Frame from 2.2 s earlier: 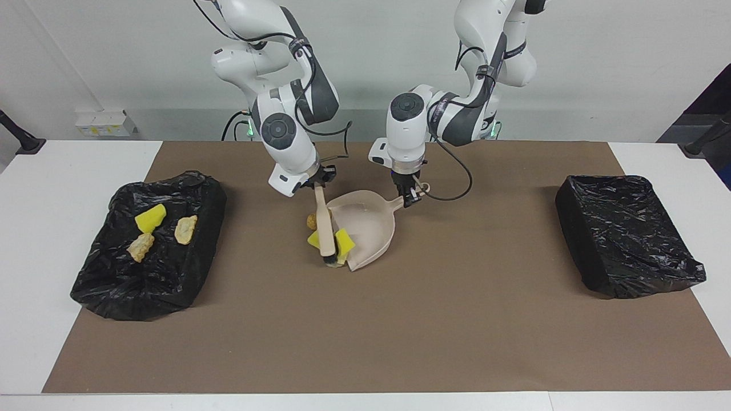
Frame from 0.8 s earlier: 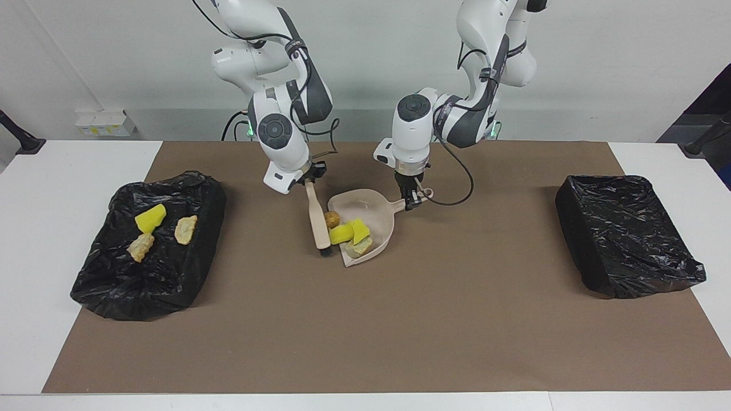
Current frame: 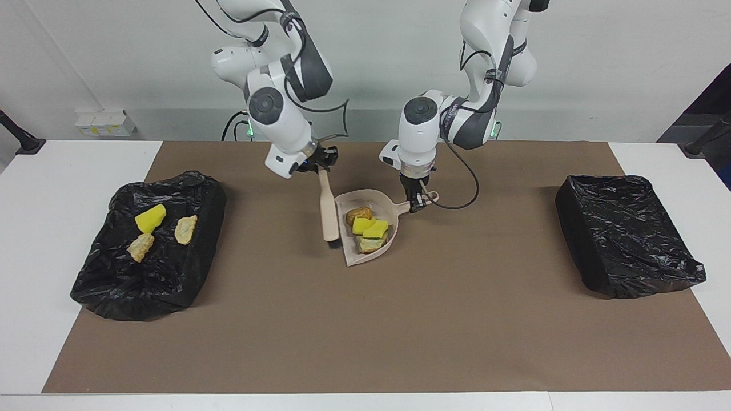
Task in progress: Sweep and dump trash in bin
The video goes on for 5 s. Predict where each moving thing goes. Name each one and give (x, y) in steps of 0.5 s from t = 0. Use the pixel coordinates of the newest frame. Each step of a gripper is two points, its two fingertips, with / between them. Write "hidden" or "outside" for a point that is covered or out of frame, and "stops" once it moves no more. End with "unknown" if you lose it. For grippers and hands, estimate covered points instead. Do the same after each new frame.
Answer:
beige hand brush: (328, 207) (318, 184) (334, 173) (344, 175) stops
beige dustpan: (370, 224) (404, 228) (455, 223) (566, 217) (655, 207) (680, 204) (694, 209) (699, 213) (693, 210) (687, 204) (683, 201)
brown bread nugget: (359, 215) (392, 217) (441, 212) (549, 210) (634, 202) (657, 199) (670, 202) (666, 204) (635, 205) (605, 207) (603, 208)
yellow and green sponge piece: (363, 226) (396, 229) (445, 224) (564, 219) (655, 208) (682, 206) (697, 211) (694, 215) (660, 224) (623, 237) (611, 238)
yellow sponge piece: (376, 229) (409, 234) (461, 230) (588, 219) (684, 204) (712, 201) (726, 204) (722, 210) (683, 217) (644, 222) (643, 221)
pale bread piece: (371, 243) (405, 247) (456, 243) (582, 238) (680, 226) (707, 223) (720, 227) (718, 231) (686, 236) (648, 241) (633, 241)
robot's left gripper: (415, 206)/(418, 215) (447, 211)/(450, 220) (531, 198)/(536, 207) (606, 182)/(616, 190) (684, 163)/(698, 169) (730, 159)/outside outside outside outside outside outside
robot's right gripper: (292, 161)/(302, 161) (310, 150)/(319, 149) (338, 139)/(346, 139) (341, 147)/(349, 147) (343, 152)/(354, 151) (327, 163)/(355, 159) (293, 173)/(326, 171) (212, 157)/(250, 159) (171, 134)/(210, 138) (158, 132)/(198, 135) (158, 136)/(198, 140)

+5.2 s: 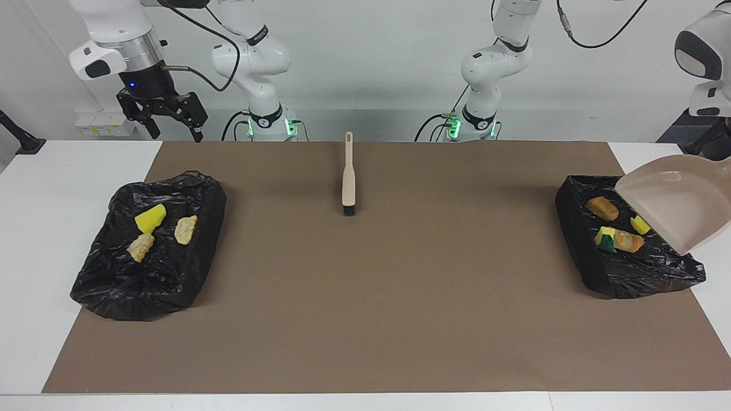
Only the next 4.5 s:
beige dustpan: (682, 200) (628, 214) (563, 231) (490, 262) (422, 286) (384, 292) stops
robot's left gripper: (729, 157)/outside (639, 173)/(652, 180) (538, 189)/(551, 193) (454, 222)/(466, 225) (405, 242)/(416, 243) (372, 246)/(383, 246) (369, 249)/(390, 249) (391, 238)/(426, 240) (477, 197)/(519, 201) (532, 150)/(576, 156)

